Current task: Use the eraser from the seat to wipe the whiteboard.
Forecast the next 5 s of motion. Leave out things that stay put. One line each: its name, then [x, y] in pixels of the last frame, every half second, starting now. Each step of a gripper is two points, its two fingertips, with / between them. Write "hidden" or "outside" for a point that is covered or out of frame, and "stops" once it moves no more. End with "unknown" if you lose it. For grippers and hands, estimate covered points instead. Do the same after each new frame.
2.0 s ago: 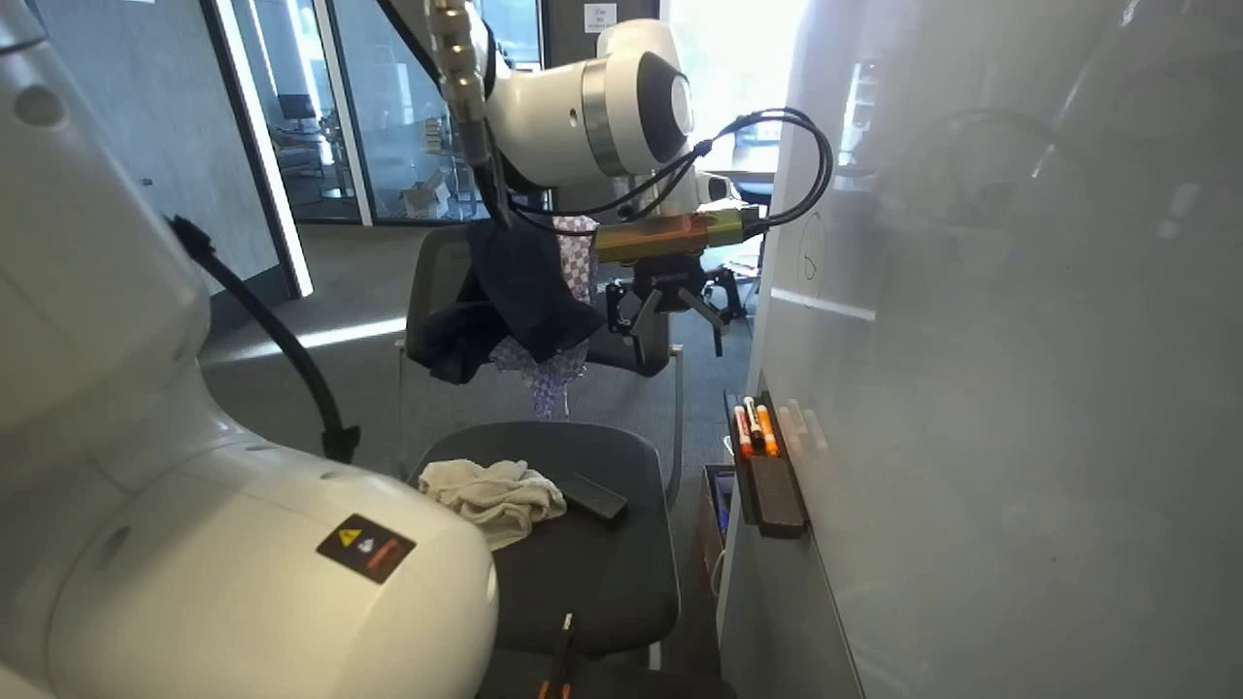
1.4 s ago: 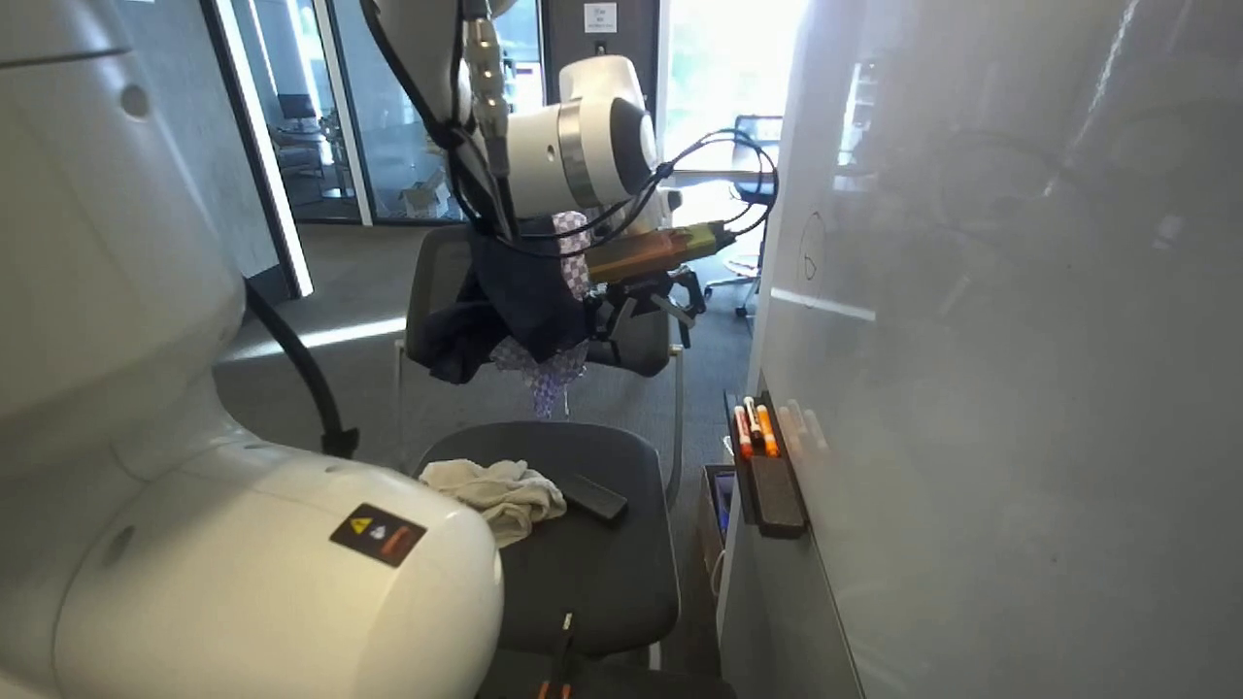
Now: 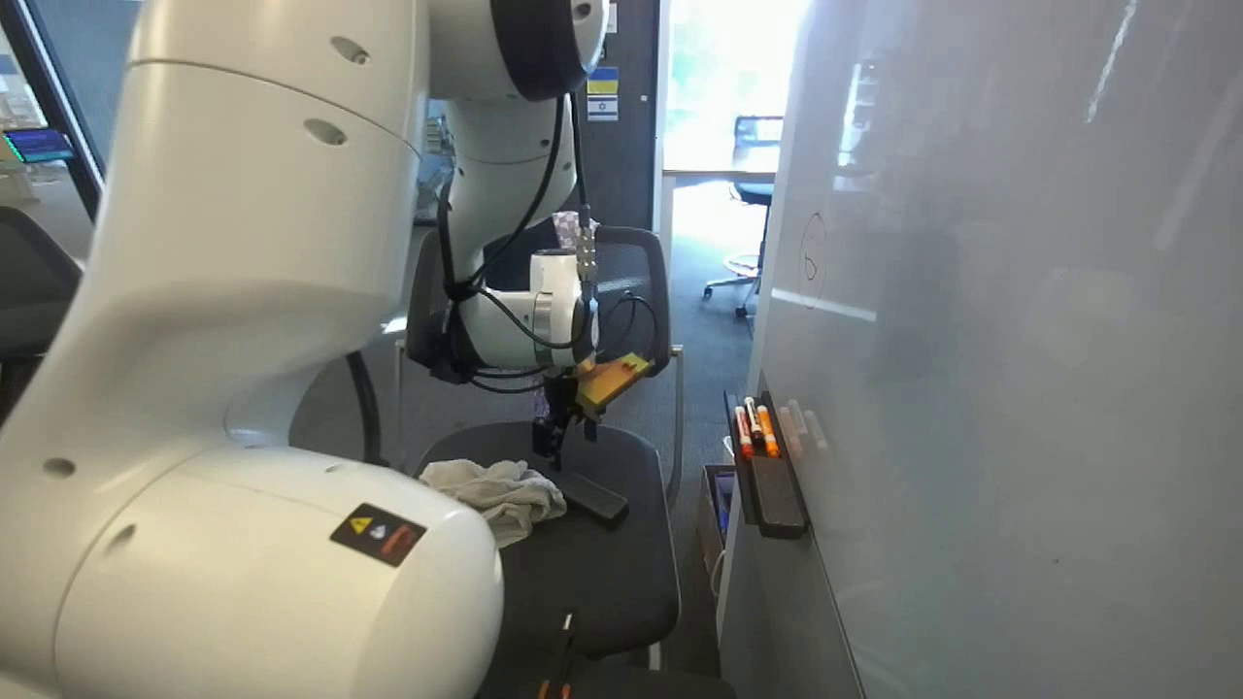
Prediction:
black whiteboard eraser: [594, 497] [594, 497] [594, 497] [596, 495] [609, 472] [635, 405] [671, 325] [710, 293] [765, 286] [804, 283] [804, 282]
gripper: [589, 441]/[557, 469] [593, 473]/[561, 500] [599, 485]/[568, 512] [603, 495]/[582, 514] [606, 483]/[587, 498] [647, 409]/[621, 424] [685, 304]/[659, 327] [733, 285]/[711, 315] [780, 257]/[766, 293] [816, 259]/[807, 295] [816, 255]/[806, 291]

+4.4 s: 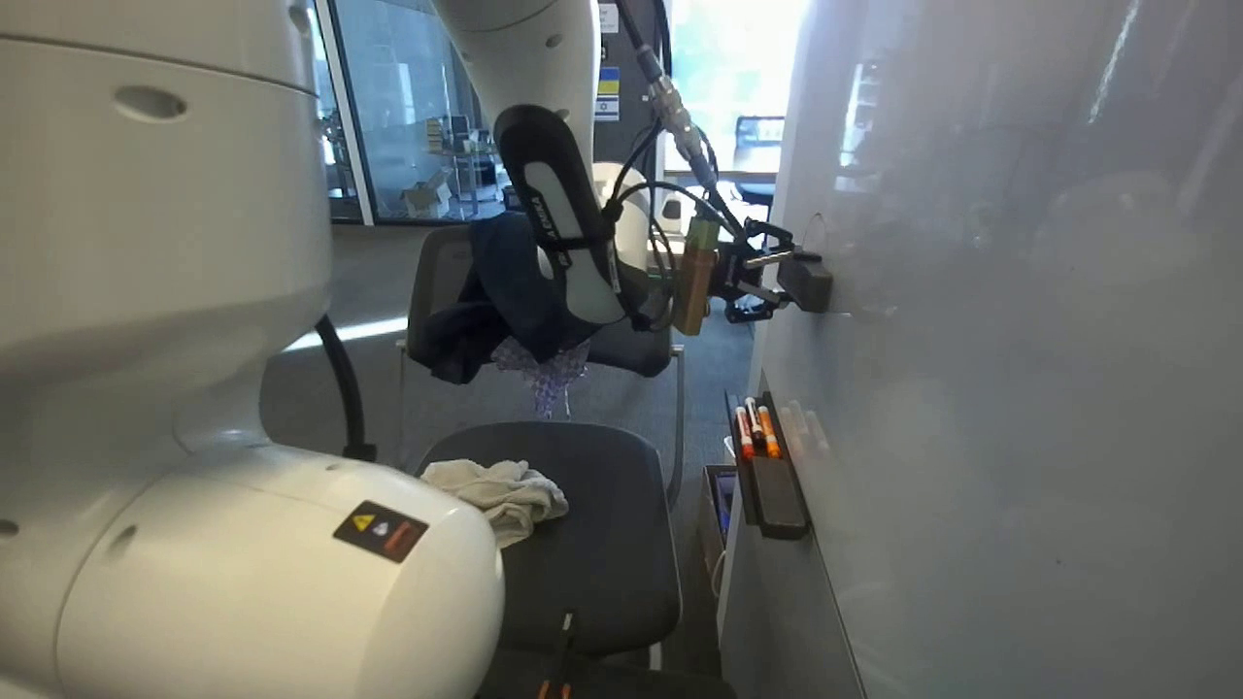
black whiteboard eraser: [804, 284] [804, 282] [811, 248] [815, 192] [799, 253] [788, 303] [796, 284] stops
gripper: [816, 258]/[806, 295] [815, 257]/[806, 292] [821, 230]/[809, 266] [832, 160]/[819, 200] [811, 232]/[798, 265] [799, 292]/[788, 324] [810, 255]/[802, 290] [809, 233]/[802, 267] [802, 260]/[794, 293] [806, 274]/[798, 307] [811, 256]/[803, 290]

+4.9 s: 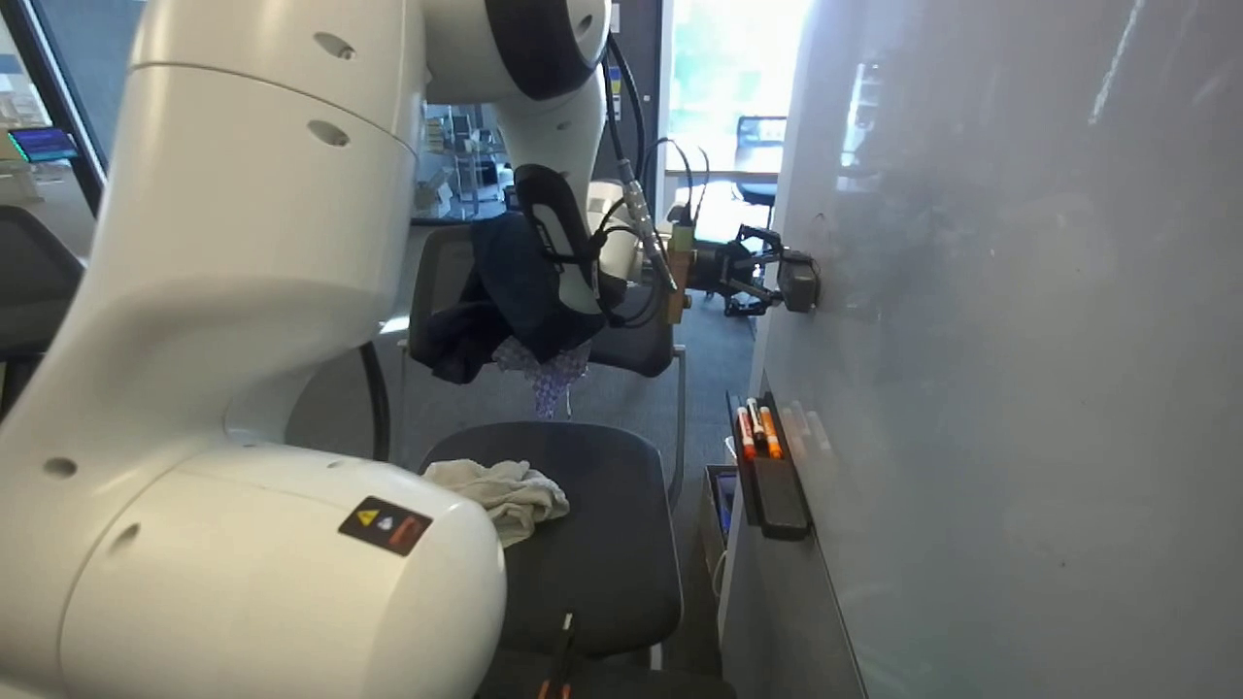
black whiteboard eraser: [798, 284] [795, 297] [792, 310] [789, 325] [794, 335] [811, 309] [815, 284] [811, 265] [811, 264] [812, 272] [814, 280]
gripper: [809, 261]/[802, 295] [815, 244]/[807, 278] [813, 253]/[805, 286] [800, 310]/[791, 341] [804, 315]/[792, 344] [824, 292]/[814, 323] [834, 255]/[825, 286] [825, 229]/[818, 262] [808, 282]/[801, 313] [807, 299]/[800, 330] [826, 257]/[817, 290]

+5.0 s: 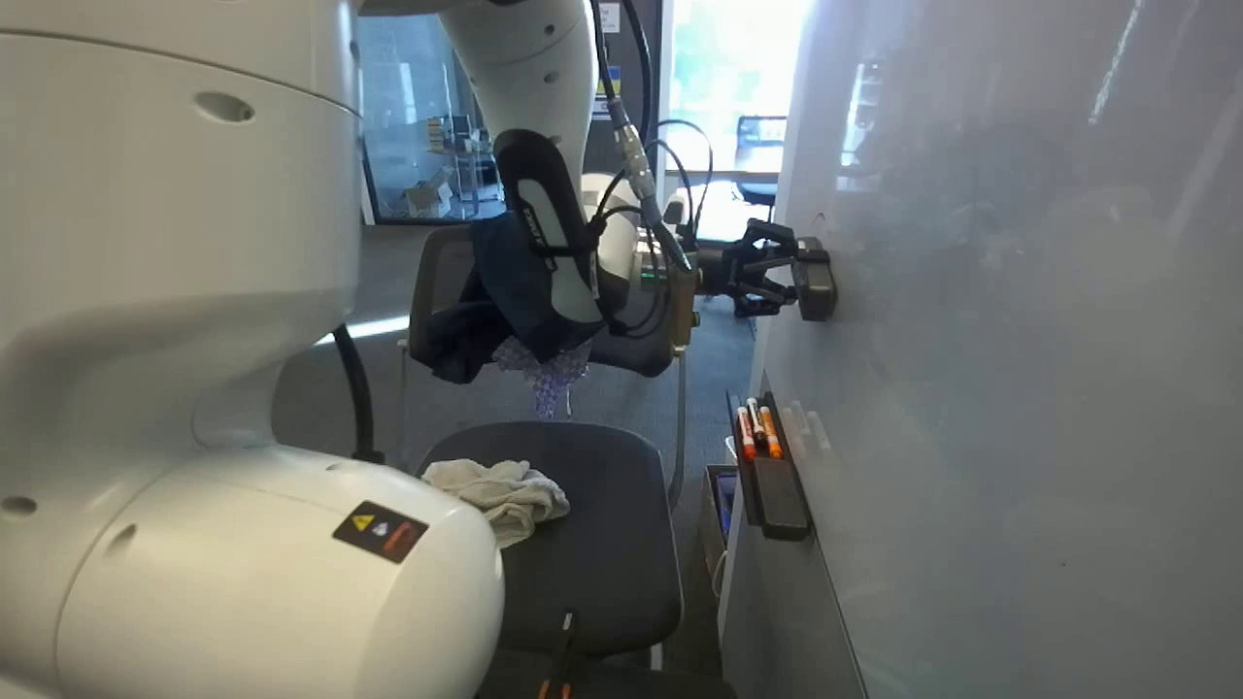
black whiteboard eraser: [814, 280] [829, 211] [821, 194] [809, 256] [793, 316] [773, 308] [715, 336] [647, 375] [579, 414] [571, 458] [566, 493]
gripper: [826, 257]/[817, 290] [843, 180]/[833, 218] [836, 168]/[825, 209] [820, 232]/[812, 269] [805, 301]/[794, 334] [795, 298]/[775, 329] [731, 273]/[708, 303] [626, 302]/[603, 327] [581, 404]/[559, 425] [564, 471]/[542, 490] [583, 461]/[547, 484]

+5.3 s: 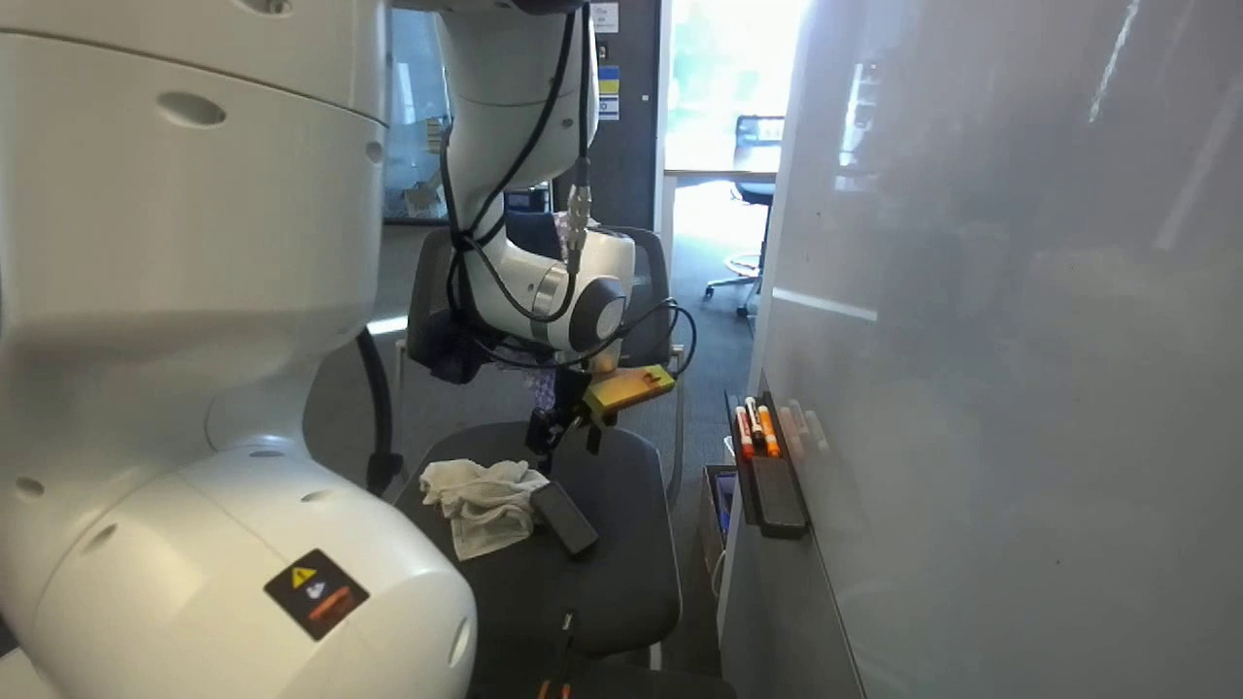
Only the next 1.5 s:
gripper: [591, 453]/[548, 472] [607, 408]/[561, 423] [613, 341]/[566, 363] [613, 281]/[564, 313]

